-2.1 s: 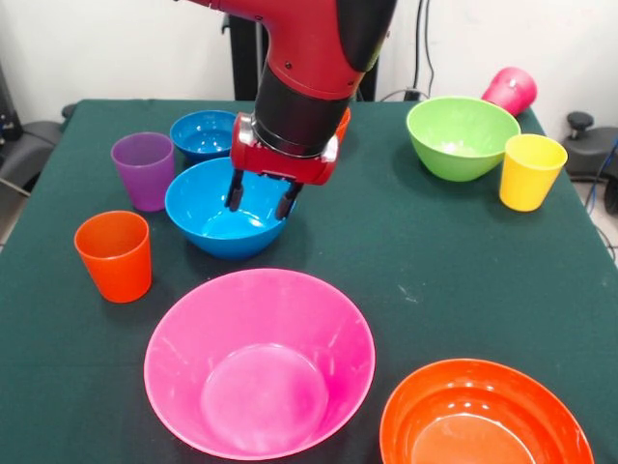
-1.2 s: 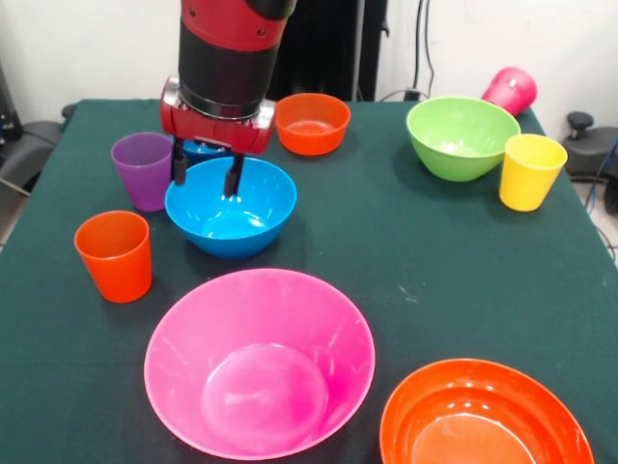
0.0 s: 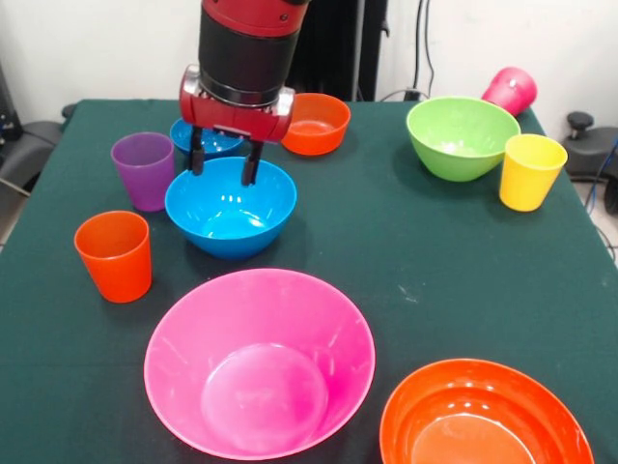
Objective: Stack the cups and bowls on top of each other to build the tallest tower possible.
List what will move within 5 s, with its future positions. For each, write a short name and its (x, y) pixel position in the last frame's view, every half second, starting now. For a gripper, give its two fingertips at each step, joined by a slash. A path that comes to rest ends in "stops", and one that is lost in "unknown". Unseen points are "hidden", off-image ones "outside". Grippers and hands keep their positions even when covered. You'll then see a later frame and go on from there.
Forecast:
gripper: (244, 186)/(206, 177) (262, 168)/(224, 160) (259, 163)/(220, 155) (259, 161)/(221, 153) (268, 151)/(232, 144) (287, 143)/(251, 136) (302, 142)/(267, 137) (308, 143)/(273, 137) (308, 149)/(274, 144) (311, 169)/(278, 165) (313, 181)/(280, 177)

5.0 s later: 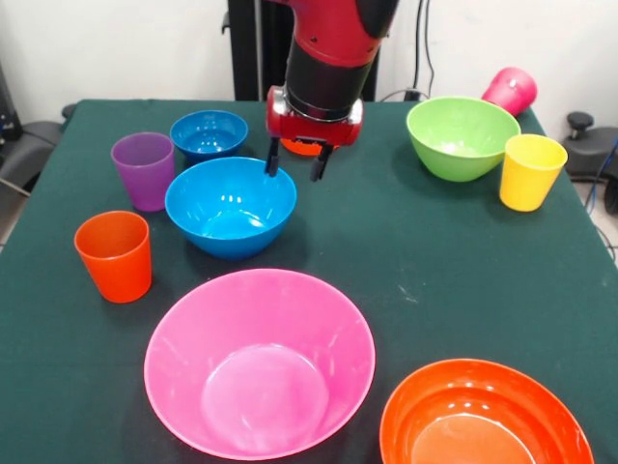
large blue bowl: (231, 207) (231, 207) (231, 207) (231, 207) (231, 207) (231, 207) (235, 206) (244, 199) (247, 195) (242, 192) (224, 183)
small blue bowl: (209, 137) (209, 137) (209, 137) (209, 137) (209, 137) (209, 137) (209, 137) (209, 137) (209, 137) (207, 134) (201, 122)
gripper: (313, 182)/(281, 178) (311, 185)/(280, 181) (310, 186)/(279, 183) (305, 191)/(275, 188) (303, 195)/(274, 192) (302, 193)/(273, 191) (299, 195)/(269, 193) (299, 196)/(270, 194) (299, 197)/(270, 194) (293, 197)/(275, 195) (279, 199)/(274, 198)

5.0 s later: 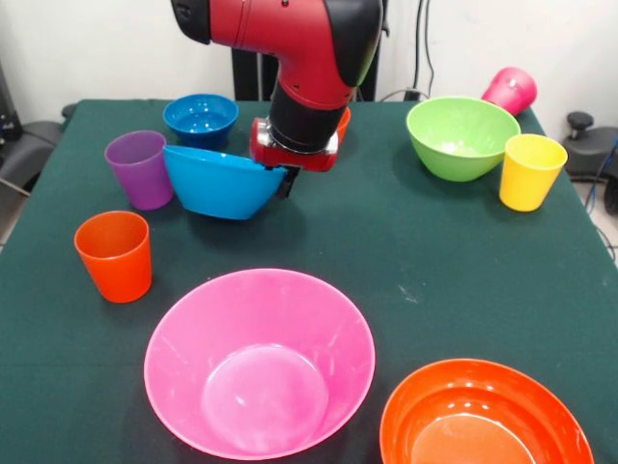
large blue bowl: (224, 183) (223, 185) (222, 185) (217, 188) (211, 198) (211, 204) (210, 205) (208, 188) (208, 177) (214, 180) (217, 185)
gripper: (279, 199)/(274, 198) (279, 199)/(274, 198) (278, 199)/(273, 198) (275, 197)/(272, 197) (272, 196)/(272, 196) (273, 198)/(273, 198) (272, 199)/(272, 199) (271, 181)/(271, 181) (271, 170)/(271, 170) (277, 173)/(277, 173) (280, 178)/(280, 178)

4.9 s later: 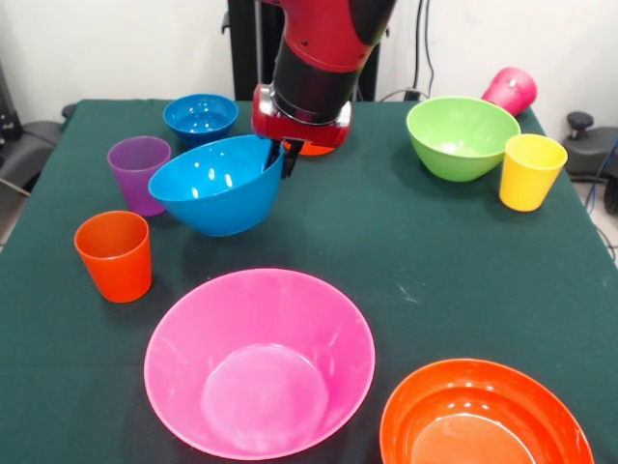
large blue bowl: (217, 186) (216, 184) (218, 184) (217, 187) (219, 191) (219, 194) (205, 190) (198, 181) (210, 174) (225, 171) (233, 172)
gripper: (280, 178)/(280, 178) (280, 176)/(280, 176) (285, 176)/(285, 176) (285, 180)/(285, 180) (289, 183)/(289, 183) (289, 186)/(289, 186) (273, 180)/(273, 180) (270, 175)/(270, 175) (278, 165)/(278, 165) (295, 162)/(295, 162) (304, 162)/(304, 162)

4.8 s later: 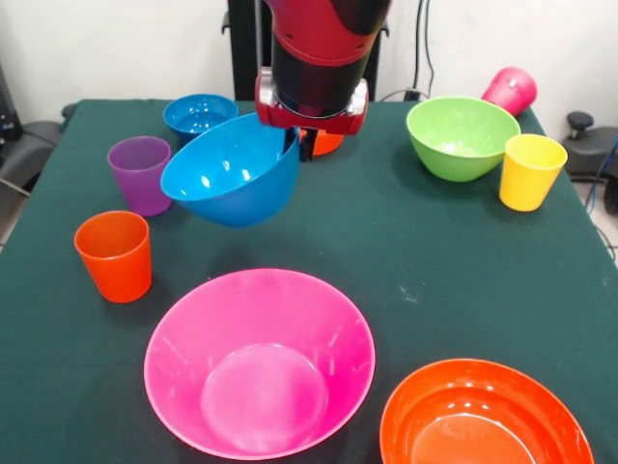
large blue bowl: (232, 170) (235, 174) (233, 179) (227, 180) (222, 174) (212, 174) (196, 170) (184, 168) (183, 171) stops
gripper: (300, 161)/(300, 161) (304, 164)/(304, 164) (304, 167)/(304, 167) (300, 168)/(300, 168) (297, 162)/(297, 162) (289, 162)/(289, 162) (273, 154)/(273, 154) (265, 155)/(265, 155) (261, 158)/(261, 158) stops

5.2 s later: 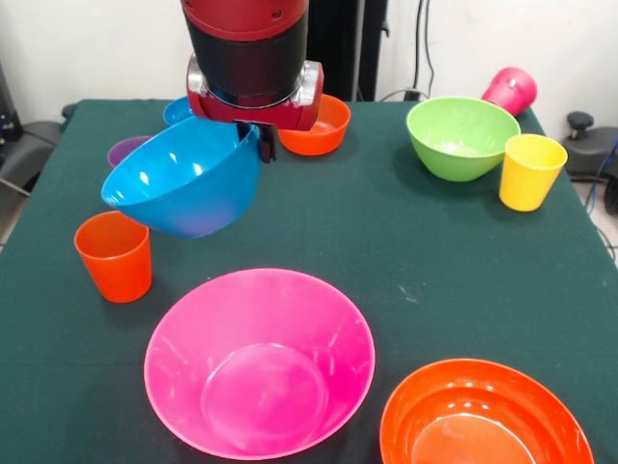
large blue bowl: (183, 177) (168, 174) (145, 171) (146, 170) (154, 173) (142, 178) (134, 190) (139, 195) (106, 189) (73, 182) (65, 181)
gripper: (263, 162)/(263, 162) (249, 159)/(249, 159) (226, 158)/(226, 158) (225, 156)/(225, 156) (232, 157)/(232, 157) (221, 160)/(221, 160) (212, 173)/(212, 173) (218, 177)/(218, 177) (183, 172)/(183, 172) (145, 166)/(145, 166) (140, 166)/(140, 166)

